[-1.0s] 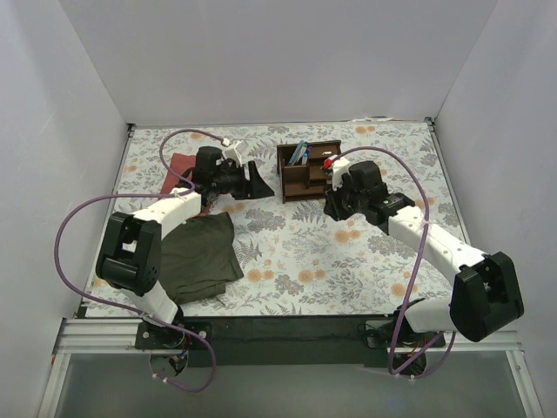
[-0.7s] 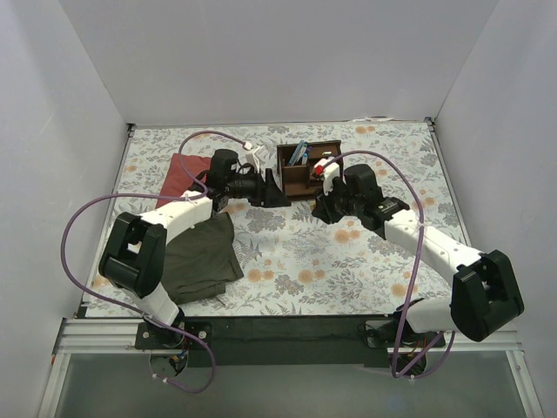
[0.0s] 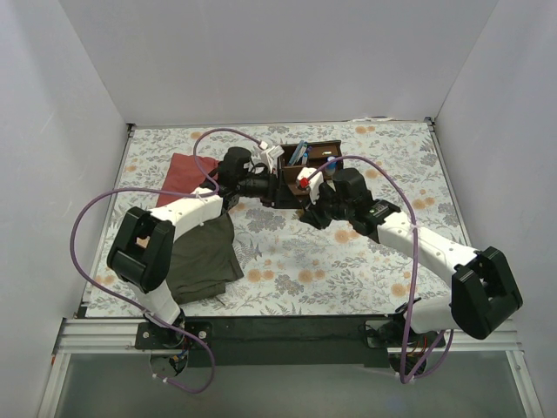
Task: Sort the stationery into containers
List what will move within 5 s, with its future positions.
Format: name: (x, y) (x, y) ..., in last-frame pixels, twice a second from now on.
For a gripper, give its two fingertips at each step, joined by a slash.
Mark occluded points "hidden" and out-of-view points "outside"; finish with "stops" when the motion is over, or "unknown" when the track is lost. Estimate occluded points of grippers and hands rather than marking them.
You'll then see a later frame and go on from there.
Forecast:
small yellow eraser: (300, 212) hidden hidden (310, 200) (322, 194) (319, 182) (319, 182) (319, 184) hidden hidden (321, 186)
robot's left gripper: (297, 205)/(303, 206) (296, 209)/(302, 210) (297, 204)/(307, 206) (293, 194)/(308, 198) (261, 164)/(279, 168) (253, 169)/(272, 172) stops
robot's right gripper: (300, 217)/(303, 212) (300, 215)/(303, 209) (305, 213)/(308, 207) (309, 207)/(313, 202) (323, 205)/(328, 202) (320, 186)/(325, 183) (320, 187)/(325, 184) (320, 189)/(325, 187) (319, 188)/(328, 185) (318, 188)/(328, 185) (327, 194)/(327, 194)

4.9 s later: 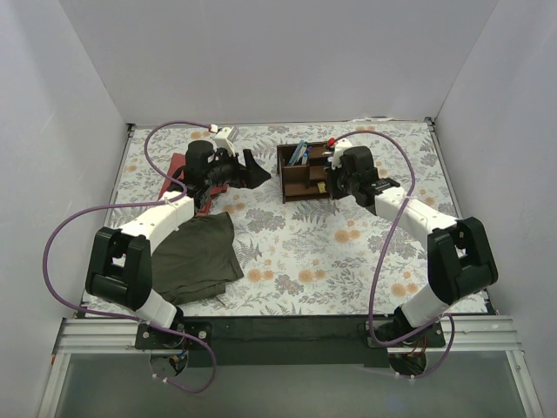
robot's left gripper: (252, 172)/(270, 175) (252, 174)/(270, 176) (253, 175)/(270, 176) (253, 175)/(270, 177) (254, 177)/(271, 178) (254, 178)/(271, 179) (254, 178)/(271, 178) (255, 180)/(272, 180) (256, 178)/(273, 178) (252, 175)/(271, 178) (221, 168)/(246, 168)
robot's right gripper: (327, 187)/(327, 187) (327, 199)/(327, 199) (323, 192)/(323, 192) (319, 182)/(319, 182) (331, 191)/(331, 191) (341, 191)/(341, 191) (339, 187)/(339, 187) (335, 184)/(335, 184) (331, 181)/(331, 181) (336, 191)/(357, 182) (402, 175)/(431, 179)

